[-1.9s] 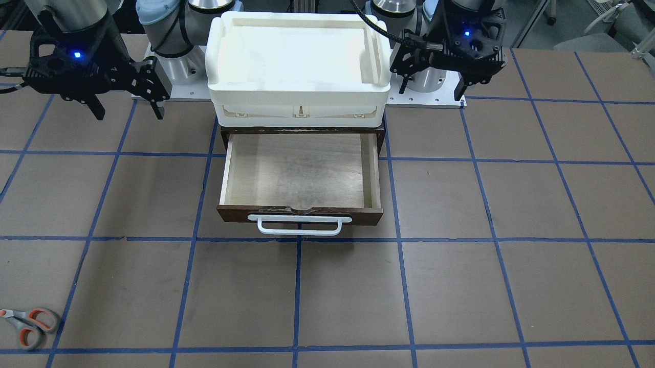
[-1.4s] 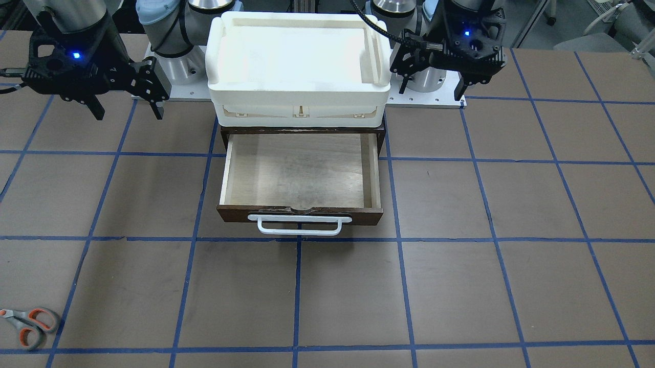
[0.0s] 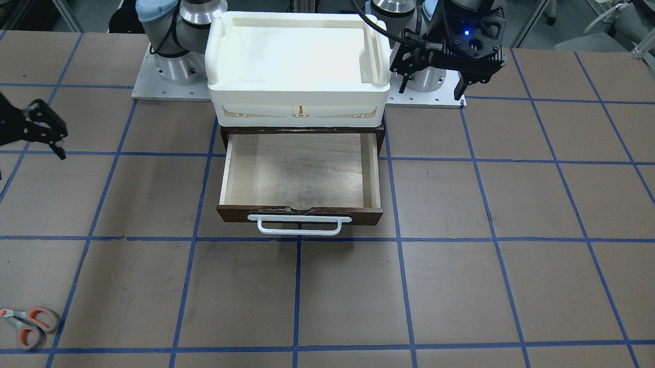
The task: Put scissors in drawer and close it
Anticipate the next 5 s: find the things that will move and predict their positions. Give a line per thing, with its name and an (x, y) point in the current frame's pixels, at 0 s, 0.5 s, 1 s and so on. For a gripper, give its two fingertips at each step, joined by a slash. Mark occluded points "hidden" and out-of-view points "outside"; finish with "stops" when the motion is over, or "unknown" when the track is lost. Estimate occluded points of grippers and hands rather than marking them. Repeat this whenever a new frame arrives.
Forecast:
scissors with orange and grey handles: (16, 323) (16, 323) (16, 323) (16, 323) (16, 323) (16, 323) (16, 323) (18, 320) (22, 314) (19, 296) (14, 274)
robot's right gripper: (69, 166)/(18, 186) (34, 211)/outside (35, 240)/(0, 274) (45, 259)/(19, 296) (44, 273)/(21, 309) (48, 272)/(28, 306) (55, 271)/(36, 304) (59, 273)/(42, 305) (57, 278)/(48, 296) (51, 277)/(45, 289) (39, 254)/(33, 267)

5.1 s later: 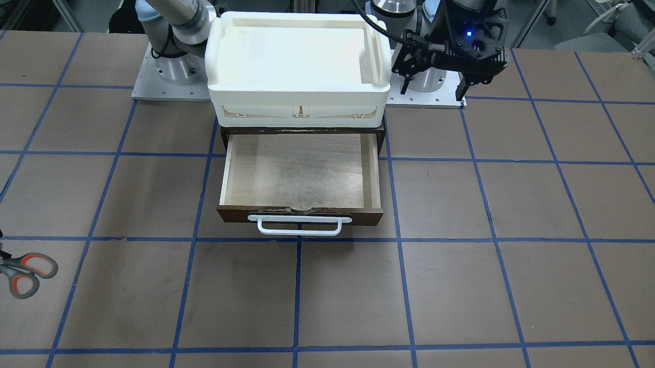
scissors with orange and grey handles: (13, 271) (104, 230) (196, 189) (266, 167) (298, 167) (304, 172) (307, 182) (307, 190) stops
robot's left gripper: (458, 95)/(406, 89) (457, 94)/(406, 89) (457, 94)/(406, 89) (458, 94)/(406, 89) (457, 94)/(406, 89) (458, 94)/(406, 89) (457, 94)/(406, 89) (457, 94)/(406, 89) (456, 101)/(405, 96) (450, 143)/(398, 139) (425, 183)/(374, 181)
robot's right gripper: (39, 247)/(33, 260) (87, 200)/(80, 213) (190, 166)/(183, 179) (259, 150)/(256, 163) (296, 153)/(295, 165) (302, 158)/(302, 170) (303, 160)/(302, 172) (304, 152)/(302, 177) (273, 159)/(247, 194) (210, 168)/(162, 186) (202, 143)/(153, 148)

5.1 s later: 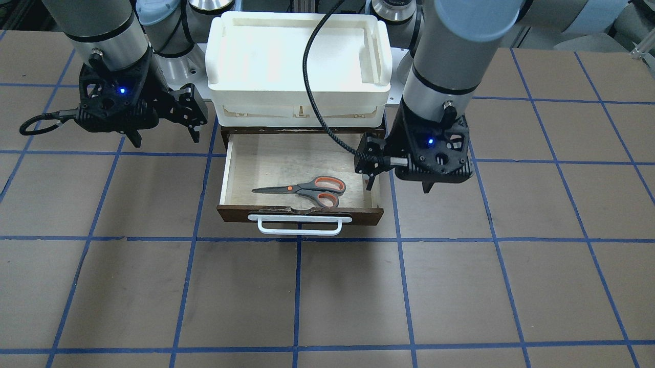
scissors with orange and grey handles: (307, 190) (307, 190) (307, 190) (307, 190) (307, 190) (307, 190) (307, 190) (307, 186) (307, 176) (307, 167) hidden
wooden drawer with white handle: (300, 180) (300, 180) (300, 180) (300, 180) (300, 180) (300, 180) (300, 180) (300, 176) (301, 167) (302, 157) (302, 145)
robot's left gripper: (420, 191)/(369, 189) (389, 228)/(340, 231) (361, 253)/(315, 256) (342, 256)/(299, 258) (336, 253)/(296, 254) (337, 243)/(298, 241) (331, 241)/(293, 239) (331, 229)/(294, 229) (331, 213)/(292, 214) (329, 196)/(290, 196) (333, 175)/(295, 175)

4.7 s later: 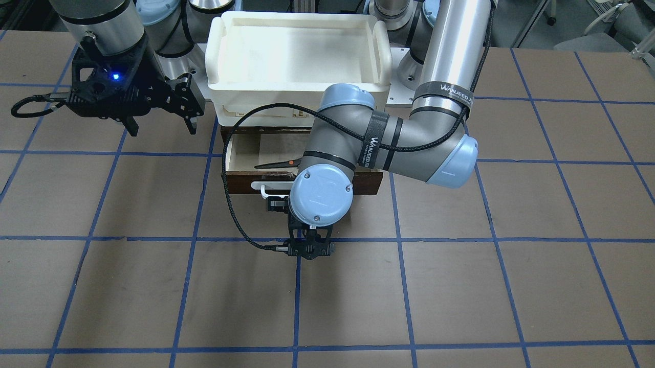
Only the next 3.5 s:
wooden drawer with white handle: (302, 154) (303, 141) (303, 132) stops
robot's left gripper: (330, 189)/(291, 189) (335, 168)/(297, 168) (333, 156)/(296, 156) (333, 157)/(296, 156) (332, 164)/(294, 163) (350, 185)/(307, 185) (391, 139)/(342, 140) (431, 95)/(380, 94)

